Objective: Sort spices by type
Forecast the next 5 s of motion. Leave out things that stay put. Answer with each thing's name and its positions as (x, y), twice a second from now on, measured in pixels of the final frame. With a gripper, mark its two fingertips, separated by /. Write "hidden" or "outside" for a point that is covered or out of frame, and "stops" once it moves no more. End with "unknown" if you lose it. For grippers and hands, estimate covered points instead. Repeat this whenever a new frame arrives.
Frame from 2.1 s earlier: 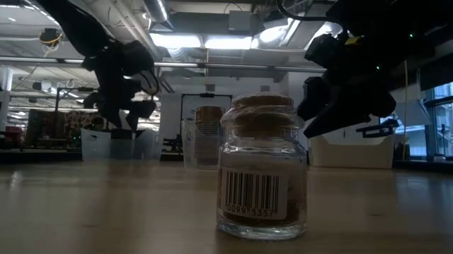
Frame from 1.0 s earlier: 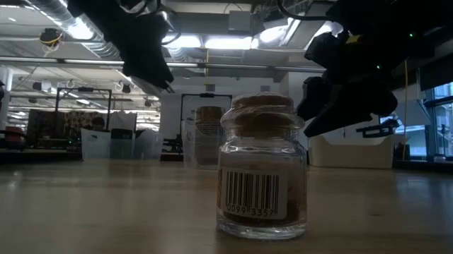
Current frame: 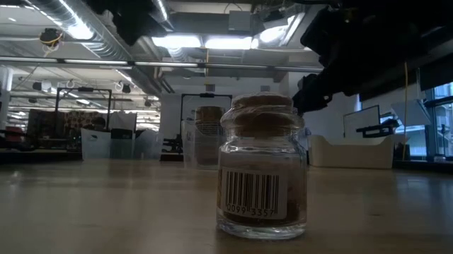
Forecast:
dark green spice tin: hidden hidden hidden hidden hidden hidden hidden hidden (96, 75) (118, 77) (118, 86)
robot's left gripper: (163, 32)/(153, 11) outside outside outside outside outside outside outside (82, 65)/(81, 63) (122, 65)/(128, 66) (113, 75)/(121, 78)
robot's right gripper: (301, 97)/(283, 114) (284, 62)/(269, 89) (274, 62)/(265, 86) (274, 64)/(265, 87) (270, 67)/(265, 88) (270, 68)/(265, 88) (270, 68)/(265, 89) (270, 68)/(265, 89) (274, 74)/(267, 93) (285, 97)/(274, 104) (278, 107)/(270, 99)

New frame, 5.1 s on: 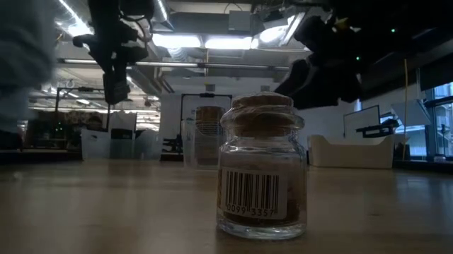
dark green spice tin: (116, 88) (110, 117) (105, 141) (104, 141) (102, 143) stops
robot's left gripper: (114, 77)/(122, 80) (111, 101)/(119, 103) (105, 122)/(113, 125) (104, 127)/(112, 130) (102, 131)/(111, 134) (100, 125)/(114, 131) (121, 97)/(134, 99) (153, 78)/(162, 75) (160, 56)/(165, 49) (143, 90)/(139, 81) (139, 88)/(133, 73)
robot's right gripper: (277, 109)/(269, 102) (278, 117)/(270, 110) (278, 117)/(270, 111) (278, 118)/(271, 111) (279, 119)/(271, 112) (279, 119)/(271, 112) (278, 118)/(271, 111) (278, 116)/(270, 110) (277, 76)/(271, 87) (277, 13)/(262, 51) outside/(267, 33)

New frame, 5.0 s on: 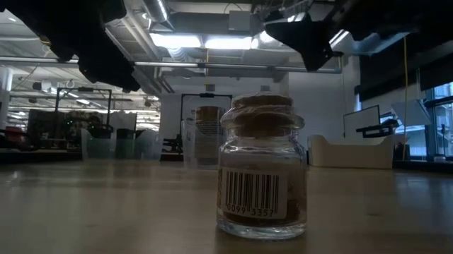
small glass spice jar with barcode: (262, 167) (262, 167) (262, 167) (265, 168) (255, 93) (283, 63) (291, 75) (305, 91) (321, 113) (324, 121) hidden
robot's left gripper: (139, 87)/(133, 73) (138, 89)/(132, 75) (136, 89)/(130, 74) (136, 88)/(130, 74) (136, 88)/(130, 74) (137, 88)/(133, 74) (146, 89)/(144, 79) (157, 100)/(160, 98) (164, 98)/(168, 99) stops
robot's right gripper: outside/(267, 32) outside/(226, 71) (261, 88)/(217, 141) (249, 120)/(224, 144) (230, 51)/(216, 88) (266, 31)/(257, 50) (275, 67)/(274, 70) (294, 84)/(297, 84) (310, 108)/(318, 107) (313, 117)/(323, 117) (311, 139)/(322, 139)

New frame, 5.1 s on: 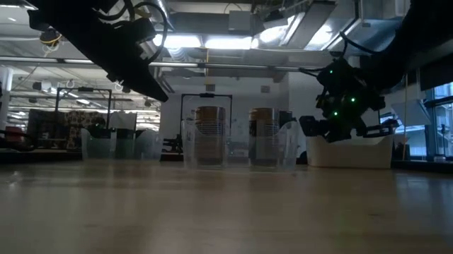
robot's left gripper: (164, 98)/(168, 100) (164, 99)/(168, 99) (163, 100)/(168, 100) (163, 99)/(167, 99) (161, 93)/(162, 90) (171, 71)/(166, 59) (192, 77)/(188, 62) (195, 76)/(191, 59) stops
robot's right gripper: (312, 142)/(323, 142) (311, 142)/(324, 142) (304, 132)/(320, 132) (307, 90)/(316, 92) (329, 31)/(323, 51) outside outside outside outside outside outside

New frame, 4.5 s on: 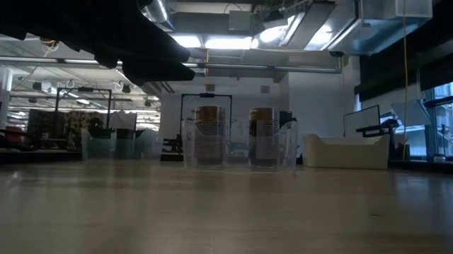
tall spice bottle with gold label: hidden hidden hidden hidden (365, 62) (296, 60) (281, 90) (277, 124) (275, 135) (271, 136) (271, 136)
robot's left gripper: (193, 76)/(189, 58) (193, 76)/(189, 58) (193, 76)/(189, 58) (194, 75)/(189, 59) (181, 83)/(172, 69) (158, 74)/(147, 60) (151, 91)/(141, 84) (150, 93)/(139, 89) (151, 93)/(141, 89) (151, 93)/(141, 88) (156, 85)/(149, 75)
robot's right gripper: outside outside outside outside (404, 45)/(393, 62) (295, 53)/(297, 59) (269, 74)/(272, 77) (279, 114)/(278, 113) (279, 129)/(277, 124) (283, 97)/(279, 97) (323, 53)/(310, 63)

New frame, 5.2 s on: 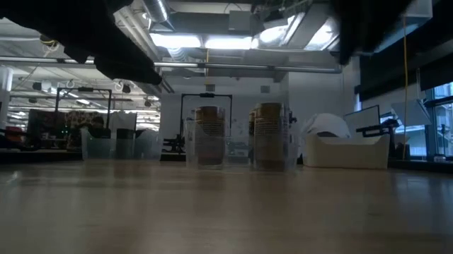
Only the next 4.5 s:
robot's left gripper: (160, 80)/(152, 67) (170, 86)/(163, 70) (171, 83)/(164, 67) (172, 83)/(164, 67) (173, 84)/(166, 68) (173, 84)/(166, 68) (172, 86)/(165, 71) (172, 86)/(165, 71) (174, 88)/(170, 72) (181, 89)/(181, 75)
robot's right gripper: (365, 52)/(343, 65) outside outside outside outside outside outside outside/(434, 110) (299, 115)/(295, 116) (284, 115)/(279, 117)

